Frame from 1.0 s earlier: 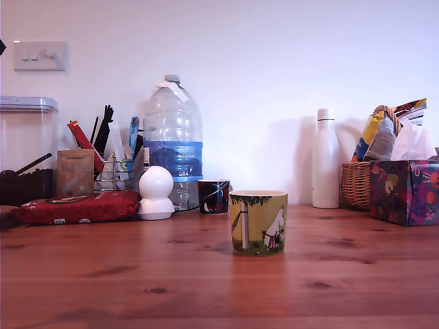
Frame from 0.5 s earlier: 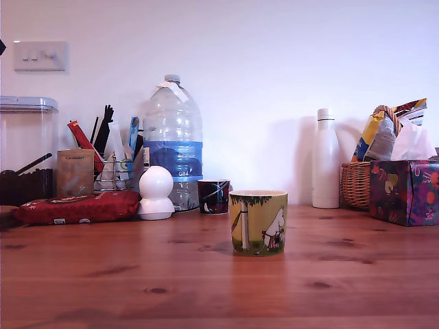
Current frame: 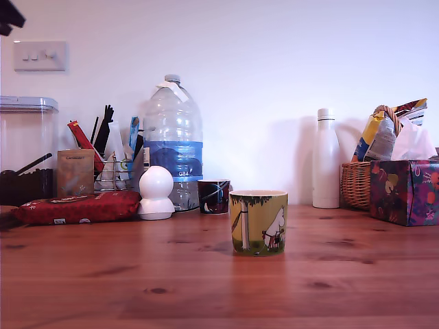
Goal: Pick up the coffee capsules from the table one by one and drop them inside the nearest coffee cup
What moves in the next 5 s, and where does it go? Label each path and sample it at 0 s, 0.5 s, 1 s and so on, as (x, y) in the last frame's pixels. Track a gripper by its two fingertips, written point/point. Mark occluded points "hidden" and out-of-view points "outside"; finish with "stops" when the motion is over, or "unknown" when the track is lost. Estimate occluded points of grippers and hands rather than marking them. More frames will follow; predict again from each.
copper coffee capsule: hidden (59, 40) (124, 71) (165, 93) (212, 110) (239, 139) (253, 158) (255, 161) hidden hidden hidden
gripper: (12, 32)/(23, 26) (94, 47)/(103, 41) (155, 72)/(163, 67) (195, 92)/(203, 87) (239, 111)/(248, 106) (265, 142)/(274, 138) (276, 169)/(285, 167) (277, 169)/(286, 167) (270, 169)/(285, 166) (260, 170)/(291, 164) (268, 174)/(281, 171)

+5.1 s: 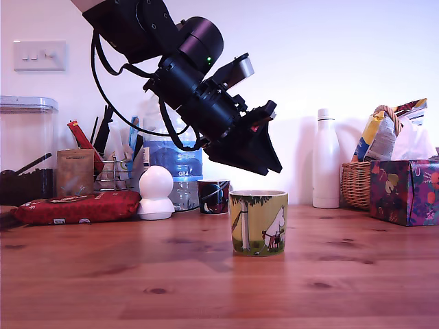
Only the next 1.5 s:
gripper: (270, 173)/(280, 171) (237, 165)/(237, 165) (136, 160)/(136, 160) (18, 165)/(19, 165)

